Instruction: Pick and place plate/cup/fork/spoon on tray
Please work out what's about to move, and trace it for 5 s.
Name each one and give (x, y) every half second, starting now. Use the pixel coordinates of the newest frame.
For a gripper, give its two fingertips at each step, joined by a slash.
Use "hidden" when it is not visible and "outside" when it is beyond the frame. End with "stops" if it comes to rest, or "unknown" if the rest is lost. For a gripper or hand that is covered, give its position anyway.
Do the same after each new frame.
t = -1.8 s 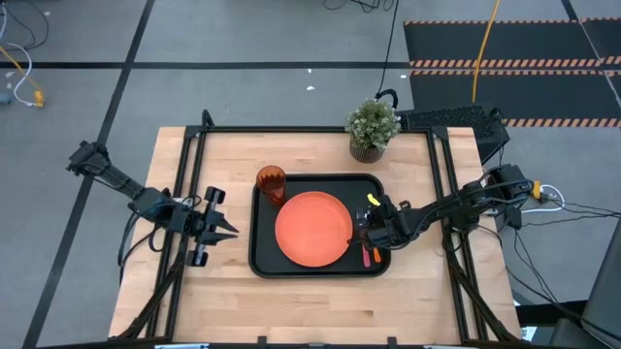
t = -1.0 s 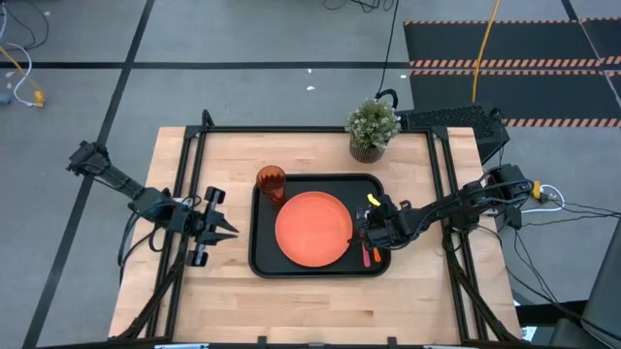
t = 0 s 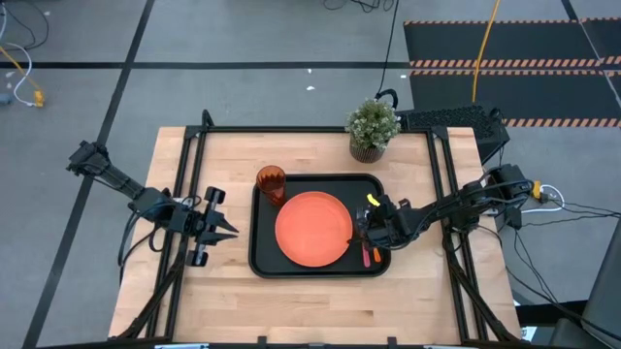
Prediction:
robot's left gripper: (238, 233)/(237, 237) (238, 233)/(237, 237) (238, 233)/(237, 237) (243, 228)/(242, 232) (248, 211)/(248, 215) stops
robot's right gripper: (369, 208)/(375, 206) (375, 210)/(381, 207) (369, 216)/(375, 213) (357, 229)/(362, 224) (361, 237)/(366, 233) (362, 238)/(365, 236) (363, 233)/(367, 231) (365, 234)/(368, 232) (367, 232)/(367, 232) (371, 225)/(371, 225) (372, 225)/(372, 225)

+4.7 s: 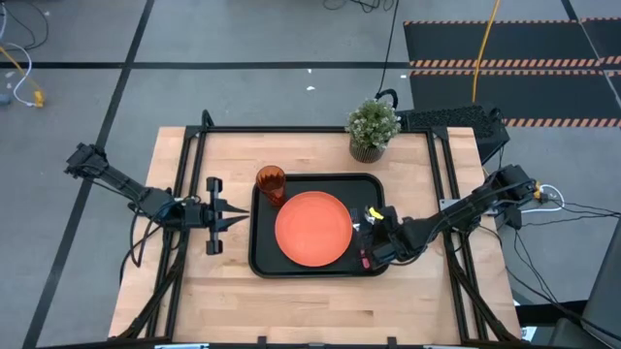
robot's right gripper: (373, 224)/(373, 224) (371, 226)/(371, 226) (372, 227)/(372, 227) (371, 227)/(374, 227) (368, 228)/(372, 228) (367, 230)/(371, 229) (371, 242)/(375, 241) (373, 246)/(377, 245) (370, 247)/(374, 246) (369, 244)/(373, 243) (360, 239)/(364, 238)

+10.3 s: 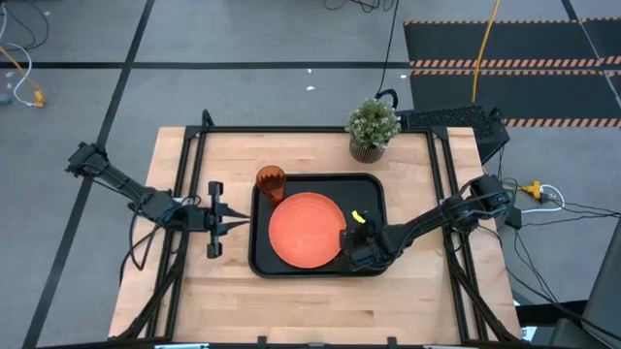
robot's left gripper: (250, 218)/(250, 221) (250, 231)/(250, 235) (238, 240)/(237, 244) (238, 243)/(237, 246) (243, 211)/(243, 214) (230, 165)/(232, 168) (229, 154)/(231, 156) stops
robot's right gripper: (358, 229)/(358, 229) (360, 238)/(360, 238) (357, 246)/(358, 246) (353, 236)/(353, 236) (366, 229)/(366, 229) (360, 248)/(360, 248) (354, 258)/(354, 258) (359, 252)/(361, 251) (358, 252)/(364, 247) (360, 246)/(361, 246) (354, 252)/(359, 249)

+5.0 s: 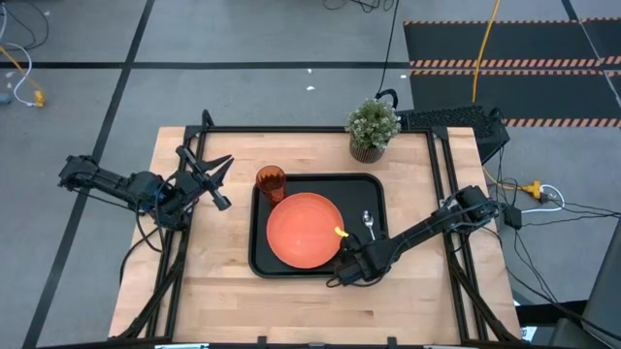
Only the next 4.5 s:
robot's right gripper: (354, 252)/(359, 249) (359, 246)/(360, 245) (353, 244)/(354, 244) (356, 246)/(357, 245) (371, 244)/(372, 244) (372, 249)/(373, 249) (365, 245)/(367, 245) (368, 242)/(369, 242) (359, 246)/(365, 245) (352, 241)/(364, 237)

